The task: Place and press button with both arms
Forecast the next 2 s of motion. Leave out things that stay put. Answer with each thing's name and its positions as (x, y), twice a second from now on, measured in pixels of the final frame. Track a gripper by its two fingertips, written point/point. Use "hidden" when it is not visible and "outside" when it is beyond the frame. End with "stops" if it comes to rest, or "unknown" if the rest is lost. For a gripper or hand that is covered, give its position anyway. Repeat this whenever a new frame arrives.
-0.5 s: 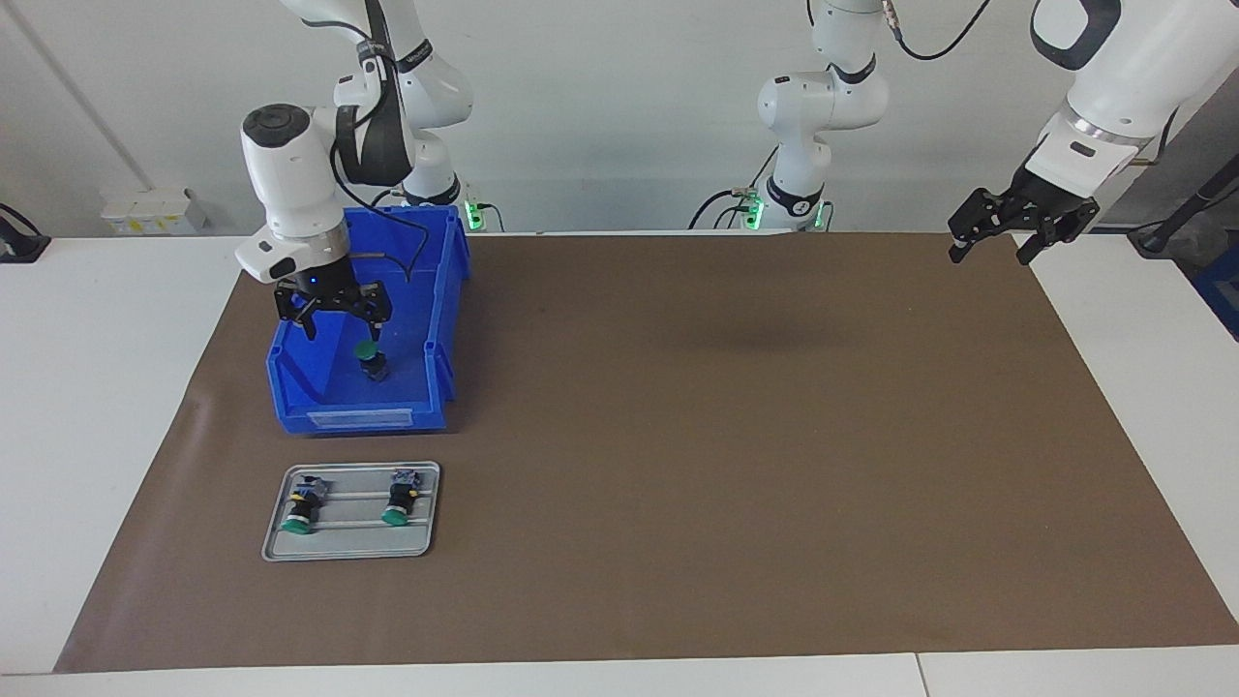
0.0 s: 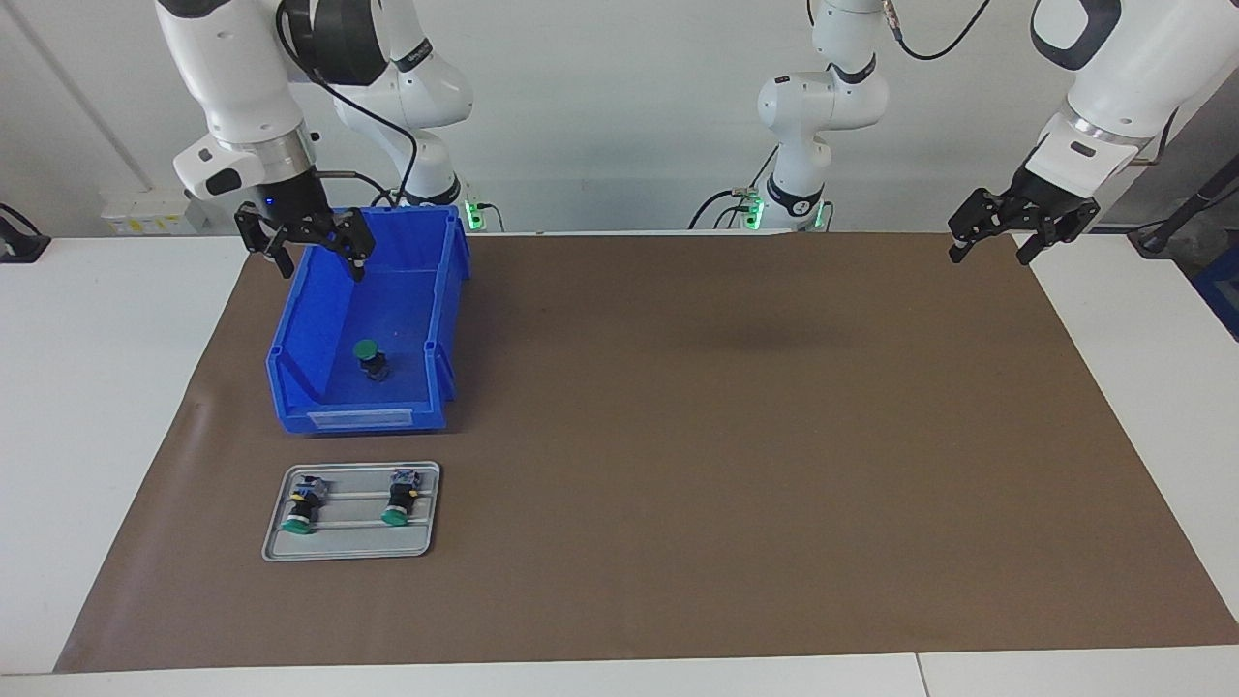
robot's right gripper: (292, 276)/(357, 280) (251, 239)/(321, 245) (244, 262)/(314, 268) (245, 257)/(317, 262) (251, 256)/(322, 260)

